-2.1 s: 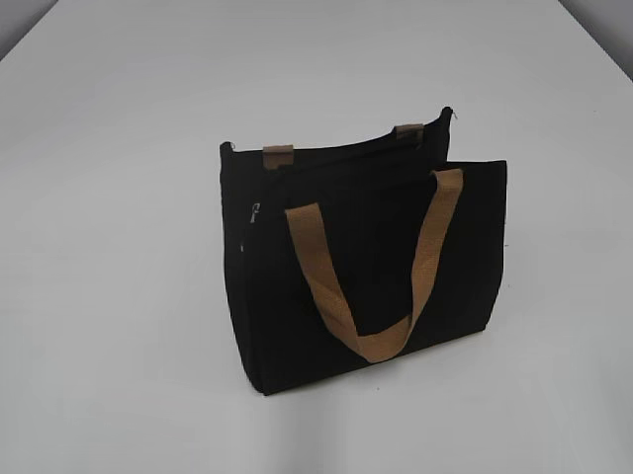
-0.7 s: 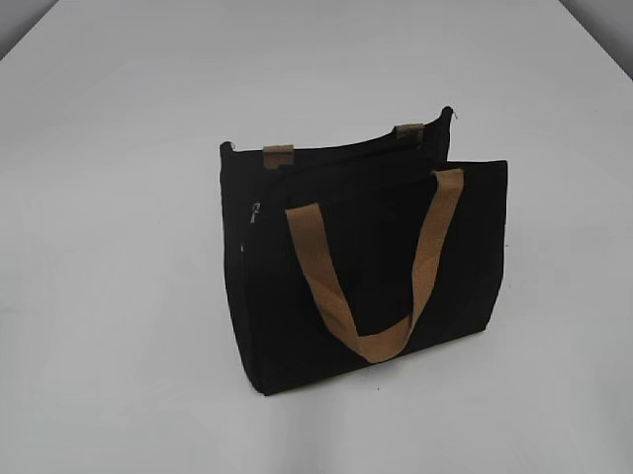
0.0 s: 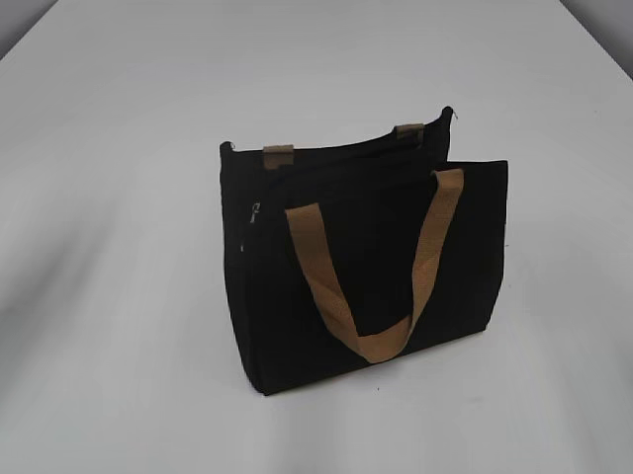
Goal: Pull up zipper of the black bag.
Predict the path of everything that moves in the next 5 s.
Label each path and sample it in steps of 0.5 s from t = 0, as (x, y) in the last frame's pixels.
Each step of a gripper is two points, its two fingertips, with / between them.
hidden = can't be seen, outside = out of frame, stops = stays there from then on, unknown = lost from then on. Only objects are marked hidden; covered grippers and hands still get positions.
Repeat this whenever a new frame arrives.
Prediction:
metal zipper pull: (255, 212) (255, 212) (255, 212) (255, 212) (254, 213) (233, 205) (237, 190) hidden hidden hidden hidden
robot's left gripper: outside (142, 228)/(163, 234) (198, 284)/(231, 307) (240, 268)/(268, 286) (240, 286)/(242, 288) (197, 286)/(199, 288) (175, 261)/(177, 263) (184, 290)/(186, 292) (186, 290)/(188, 291) (183, 288)/(185, 290) (180, 297)/(182, 298)
robot's right gripper: outside outside (616, 210)/outside (613, 169)/outside (516, 162)/(574, 121) (274, 207)/(312, 145) (203, 160)/(222, 113) (194, 206)/(205, 174) (204, 229)/(212, 197) (226, 229)/(232, 202) (262, 228)/(262, 228)

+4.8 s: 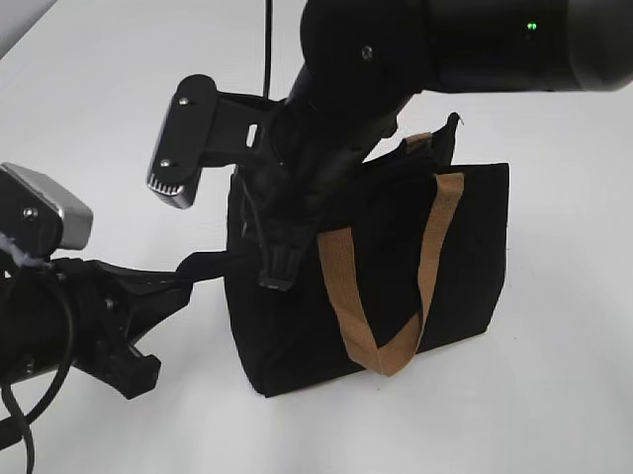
metal zipper pull: hidden (235, 230) (233, 241) (233, 244) (243, 223) (234, 221) (236, 224) (236, 228) stops
robot's left gripper: (183, 288)/(185, 289) (177, 309)/(179, 310) (200, 323)/(202, 325) (192, 335)/(194, 337) (193, 307)/(194, 309) (166, 288)/(167, 290) (164, 294)/(165, 296) (176, 313)/(177, 316) (176, 313)/(177, 316) (174, 314)/(175, 317) (172, 319)/(173, 322)
robot's right gripper: (260, 237)/(260, 235) (271, 188)/(271, 188) (226, 201)/(234, 183) (198, 206)/(211, 180) (166, 206)/(186, 180) (178, 199)/(200, 174) (187, 226)/(210, 201) (205, 234)/(226, 208) (207, 256)/(229, 230) (215, 245)/(215, 244) (221, 200)/(221, 200)

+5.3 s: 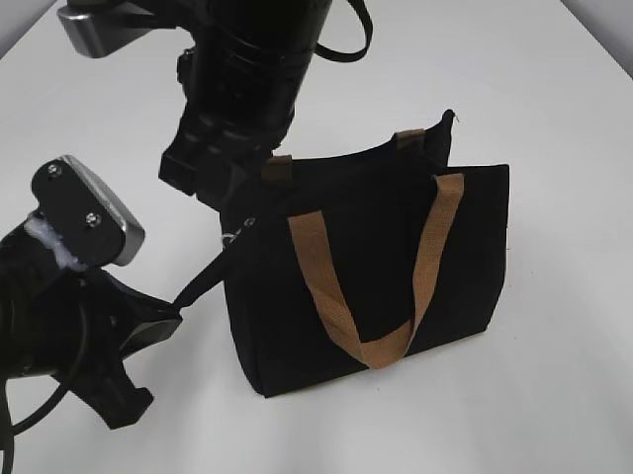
black tote bag with brown handles: (361, 256) (361, 256) (360, 255) (333, 263) (336, 264) (335, 264) (335, 264) (333, 264) (328, 264) (328, 264) (325, 269)
metal zipper pull: (237, 231) (242, 203) (237, 195) hidden (221, 207) hidden (209, 205) (222, 208) (224, 208) (224, 209) (202, 214)
robot's left gripper: (173, 322)/(174, 324) (181, 301)/(183, 301) (161, 263)/(163, 263) (103, 196)/(105, 196) (117, 268)/(119, 269) (155, 277)/(157, 278) (152, 285)/(154, 287) (134, 324)/(136, 325) (95, 298)/(98, 299) (96, 294)/(98, 295) (69, 252)/(71, 252)
robot's right gripper: (205, 202)/(209, 198) (194, 181)/(211, 162) (194, 181)/(212, 162) (200, 192)/(219, 171) (180, 205)/(213, 176) (202, 229)/(229, 198) (228, 213)/(228, 213) (237, 161)/(237, 161) (197, 179)/(206, 170) (191, 224)/(219, 198) (207, 228)/(216, 219)

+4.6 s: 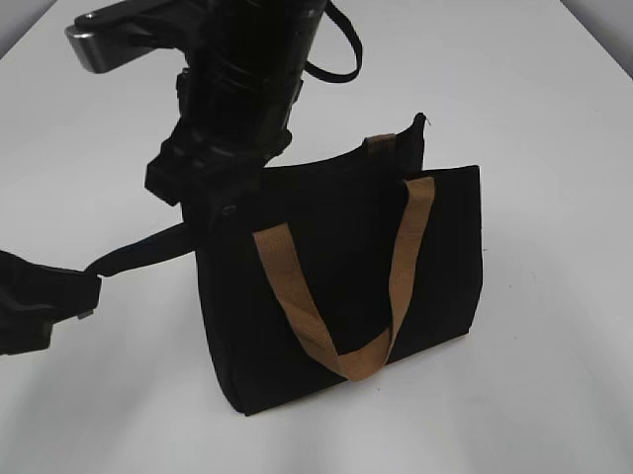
black tote bag with brown handles: (328, 264) (325, 269) (325, 270) (314, 267) stops
metal zipper pull: (224, 209) (199, 215) (216, 205) (292, 154) (351, 129) (375, 144) (381, 153) stops
robot's left gripper: (94, 290)/(97, 291) (70, 253)/(72, 253) (63, 289)/(65, 290) (59, 316)/(61, 317) (57, 310)/(59, 311) (29, 286)/(50, 296) outside outside stops
robot's right gripper: (191, 226)/(219, 200) (211, 225)/(214, 221) (226, 202)/(226, 202) (290, 147)/(290, 147) (362, 112)/(362, 112) (367, 76)/(419, 56) (503, 125)/(565, 97) outside stops

